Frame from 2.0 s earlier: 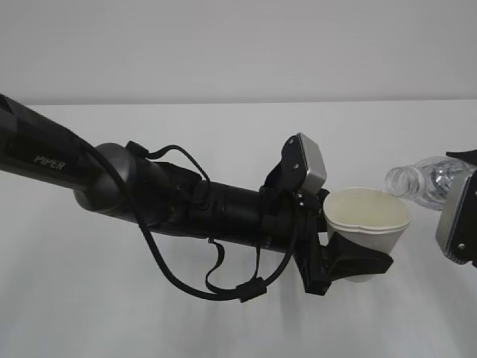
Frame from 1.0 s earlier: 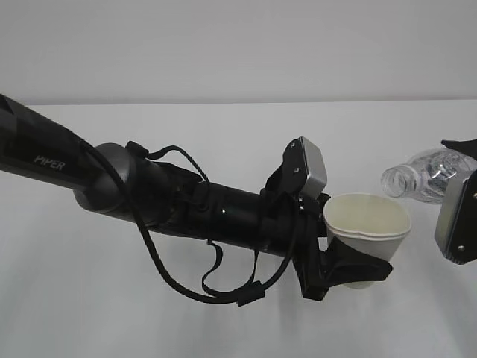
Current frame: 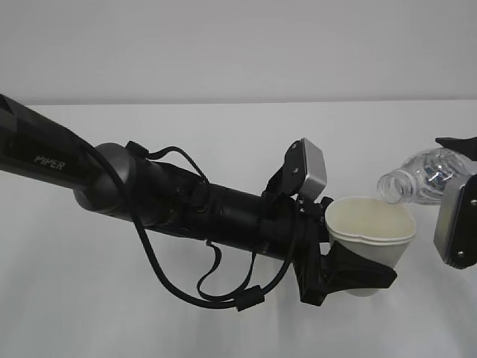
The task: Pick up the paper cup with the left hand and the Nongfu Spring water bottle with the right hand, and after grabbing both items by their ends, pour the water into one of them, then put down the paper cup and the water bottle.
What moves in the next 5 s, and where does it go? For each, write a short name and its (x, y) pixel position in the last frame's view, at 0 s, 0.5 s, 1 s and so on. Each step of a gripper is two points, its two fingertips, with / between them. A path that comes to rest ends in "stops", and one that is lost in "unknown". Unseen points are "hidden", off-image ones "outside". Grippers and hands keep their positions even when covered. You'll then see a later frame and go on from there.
clear water bottle with green label: (450, 175) (450, 173) (449, 172) (448, 170) (448, 166) stops
robot's right gripper: (431, 179)/(437, 141) (431, 176)/(437, 138) (429, 174)/(434, 136) (429, 174)/(433, 137) (429, 166)/(433, 129) stops

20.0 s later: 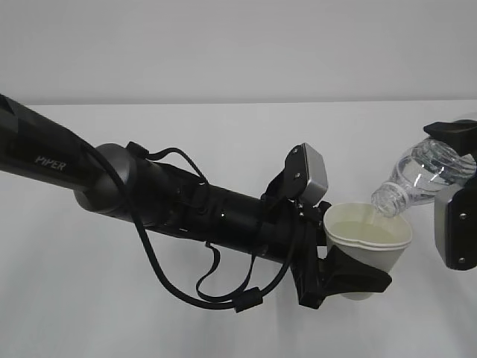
white paper cup: (366, 248) (366, 248) (366, 248) (366, 248) (365, 248) (365, 248) (365, 244) (365, 240) (365, 240) (365, 239) (354, 230)
clear water bottle with green label: (442, 161) (441, 161) (441, 162) (441, 162) (441, 162) (441, 163) (442, 161) (444, 151) (448, 130) (453, 109) (449, 130)
robot's left gripper: (386, 250)/(397, 281) (386, 250)/(397, 281) (386, 250)/(397, 281) (386, 250)/(397, 281) (386, 250)/(397, 281) (385, 250)/(397, 281) (386, 242)/(398, 271) (386, 240)/(399, 270) (386, 240)/(399, 269) (386, 240)/(399, 269) (368, 226)/(380, 251)
robot's right gripper: (428, 161)/(426, 127) (428, 161)/(425, 127) (428, 160)/(425, 127) (428, 160)/(425, 127) (428, 160)/(425, 127) (424, 163)/(426, 127) (418, 162)/(428, 126) (416, 157)/(430, 121) (413, 145)/(434, 110) (415, 125)/(447, 98) (408, 133)/(441, 118)

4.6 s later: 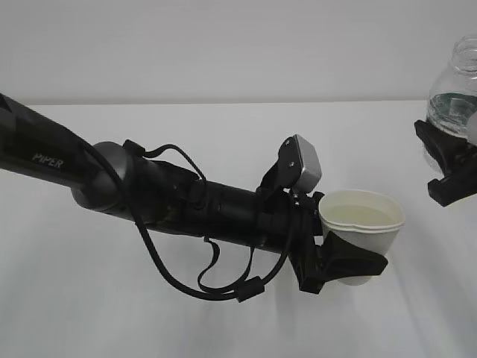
white paper cup: (360, 235) (351, 228) (340, 219) (326, 209) (317, 203) stops
clear water bottle with green label: (456, 107) (446, 139) (435, 157) (420, 162) (402, 164) (398, 164) (399, 164) (399, 165) (397, 165) (394, 167) (392, 170)
robot's left gripper: (381, 236)/(394, 264) (367, 225)/(380, 251) (364, 222)/(377, 248) (344, 208)/(356, 230) (336, 202)/(348, 224) stops
robot's right gripper: (416, 125)/(449, 102) (403, 144)/(435, 132) (396, 179)/(426, 169) (382, 174)/(410, 166) (369, 179)/(395, 173) (366, 178)/(391, 172) (368, 176)/(393, 171) (368, 178)/(393, 173) (366, 178)/(395, 173) (359, 178)/(394, 171) (363, 203)/(398, 196)

